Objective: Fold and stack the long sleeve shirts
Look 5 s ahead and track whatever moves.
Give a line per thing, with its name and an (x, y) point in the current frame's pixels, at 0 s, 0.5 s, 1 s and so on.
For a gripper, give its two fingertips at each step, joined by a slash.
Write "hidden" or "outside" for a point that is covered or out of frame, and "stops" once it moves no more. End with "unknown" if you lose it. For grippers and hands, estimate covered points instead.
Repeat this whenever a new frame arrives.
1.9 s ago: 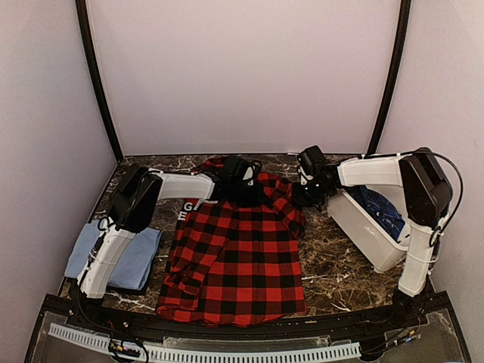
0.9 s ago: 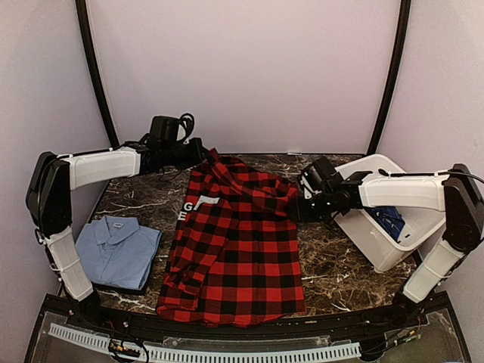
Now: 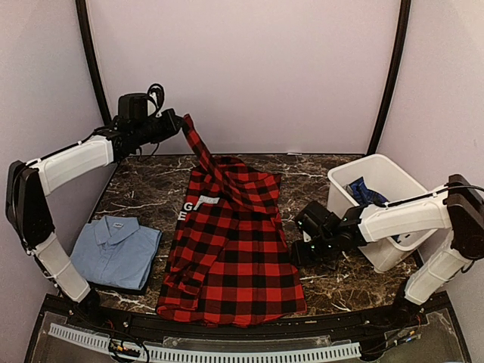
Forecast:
red and black plaid shirt: (231, 244) (231, 244) (235, 241) (235, 241) (235, 241) (232, 239) (224, 237) stops
robot's left gripper: (182, 121)/(182, 121) (179, 115)/(179, 115) (188, 111)/(188, 111) (188, 112)/(188, 111) (188, 111)/(188, 111) (184, 101)/(184, 101) (151, 92)/(151, 91) (148, 93)/(148, 93) (152, 91)/(152, 91) (152, 89)/(152, 88) (156, 121)/(156, 121)
robot's right gripper: (290, 261)/(304, 259) (292, 273)/(293, 273) (299, 262)/(306, 262) (307, 281)/(315, 280) (312, 288)/(313, 288) (295, 274)/(296, 274) (267, 287)/(267, 287) (246, 285)/(246, 285) (237, 292)/(237, 292) (232, 294)/(232, 294) (225, 296)/(236, 292)

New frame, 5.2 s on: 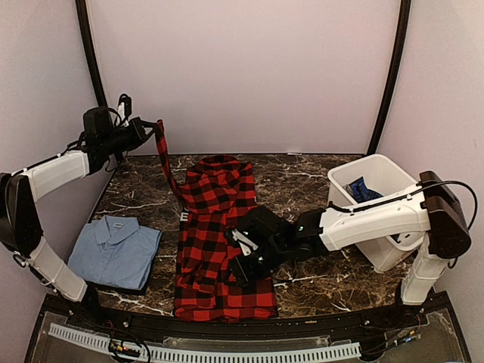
robot's left gripper: (158, 127)/(158, 127) (194, 156)/(194, 156) (220, 204)/(220, 204) (230, 234)/(230, 234) (240, 248)/(240, 248) (244, 262)/(244, 262) (243, 262)/(246, 263) (214, 233)/(221, 232) (199, 247)/(205, 245) (195, 255)/(201, 253) (197, 254)/(202, 252)
robot's right gripper: (225, 281)/(238, 277) (263, 212)/(276, 214) (270, 219)/(283, 220) (269, 222)/(281, 223) (268, 225)/(281, 226) (269, 231)/(281, 232) (253, 257)/(266, 255) (250, 280)/(259, 279) (247, 284)/(253, 282) (254, 279)/(255, 279) (263, 285)/(263, 285)

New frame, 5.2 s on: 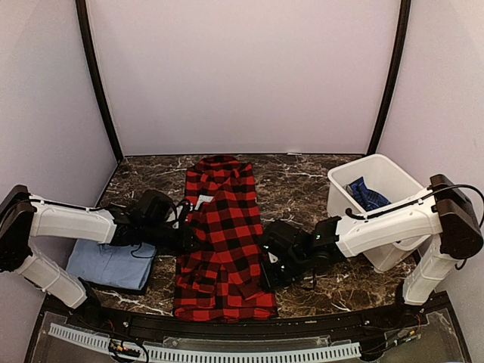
robot's left gripper: (199, 249)/(204, 247) (200, 247)/(204, 245) (197, 246)/(202, 245) (211, 199)/(213, 197) (222, 196)/(224, 194) (219, 195)/(221, 193) (217, 193)/(219, 191) (212, 209)/(214, 207) (211, 207)/(214, 204) (203, 198)/(206, 195) (193, 247)/(197, 244)
robot's right gripper: (263, 285)/(263, 285) (258, 280)/(269, 277) (232, 221)/(242, 221) (227, 195)/(231, 196) (222, 188)/(224, 189) (228, 191)/(231, 192) (230, 191)/(232, 193) (231, 190)/(233, 192) (231, 189)/(235, 191) (239, 176)/(244, 178) (244, 214)/(250, 215)

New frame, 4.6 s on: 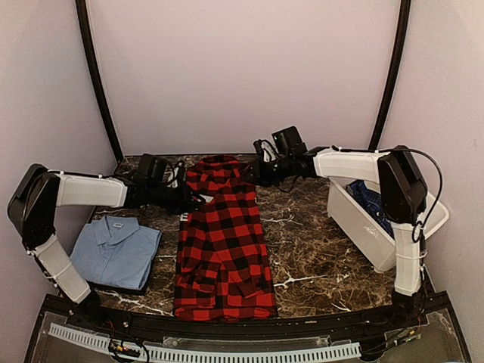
red and black plaid shirt: (224, 241) (224, 241) (224, 241) (224, 241) (224, 241) (224, 241) (224, 241) (225, 242) (225, 242) (225, 235) (225, 231)
robot's left gripper: (201, 205)/(205, 202) (191, 250)/(195, 248) (187, 278)/(191, 276) (184, 285)/(188, 283) (173, 290)/(178, 287) (178, 301)/(183, 300) (181, 308)/(185, 306) (185, 314)/(189, 312) (190, 320)/(196, 318) (187, 307)/(194, 305) (181, 282)/(188, 279)
robot's right gripper: (240, 180)/(245, 182) (244, 218)/(250, 219) (247, 244)/(253, 244) (251, 270)/(257, 269) (256, 278)/(263, 277) (200, 260)/(206, 258) (176, 275)/(182, 275) (178, 279)/(183, 279) (178, 278)/(183, 278) (177, 269)/(182, 269) (175, 255)/(182, 255)

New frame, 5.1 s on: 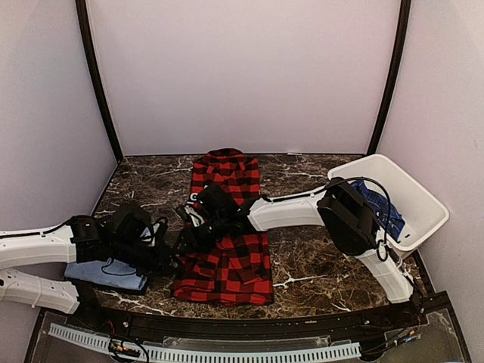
red and black plaid shirt: (225, 231) (225, 231) (225, 231) (225, 231) (225, 231) (225, 231) (225, 231) (226, 234) (225, 232) (222, 218) (222, 207)
robot's left gripper: (177, 272)/(184, 268) (177, 285)/(182, 283) (184, 304)/(189, 303) (179, 280)/(188, 277) (175, 272)/(185, 267) (181, 274)/(189, 269) (187, 273)/(190, 271) (192, 277)/(192, 277) (193, 273)/(193, 273) (193, 245)/(193, 245) (195, 230)/(195, 230)
robot's right gripper: (173, 252)/(181, 252) (211, 245)/(221, 244) (259, 264)/(270, 263) (266, 272)/(279, 272) (268, 276)/(279, 278) (263, 274)/(272, 277) (264, 276)/(269, 277) (268, 277)/(268, 277) (265, 267)/(265, 267) (254, 231)/(254, 231) (252, 227)/(253, 227)

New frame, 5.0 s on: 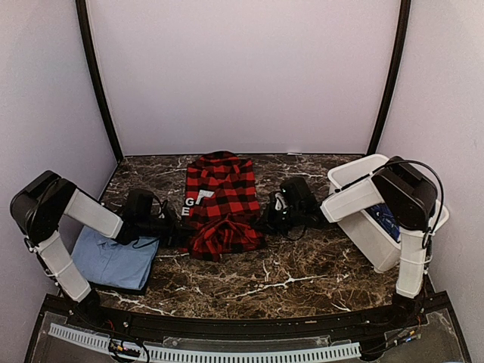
red and black plaid shirt: (222, 206) (231, 212) (237, 217) (235, 215) stops
robot's left gripper: (195, 230)/(195, 230) (206, 243)/(207, 243) (203, 241)/(203, 241) (195, 241)/(198, 237) (187, 227)/(199, 215) (184, 246)/(195, 238) (190, 268)/(201, 264) (204, 254)/(208, 252) (210, 227)/(211, 227) (208, 217)/(210, 216) (204, 212)/(208, 208)
robot's right gripper: (252, 227)/(253, 227) (268, 242)/(269, 242) (267, 239)/(267, 239) (266, 237)/(267, 238) (263, 228)/(276, 232) (265, 245)/(277, 243) (265, 255)/(277, 251) (265, 251)/(271, 249) (261, 234)/(262, 234) (265, 208)/(266, 208) (259, 203)/(276, 203)

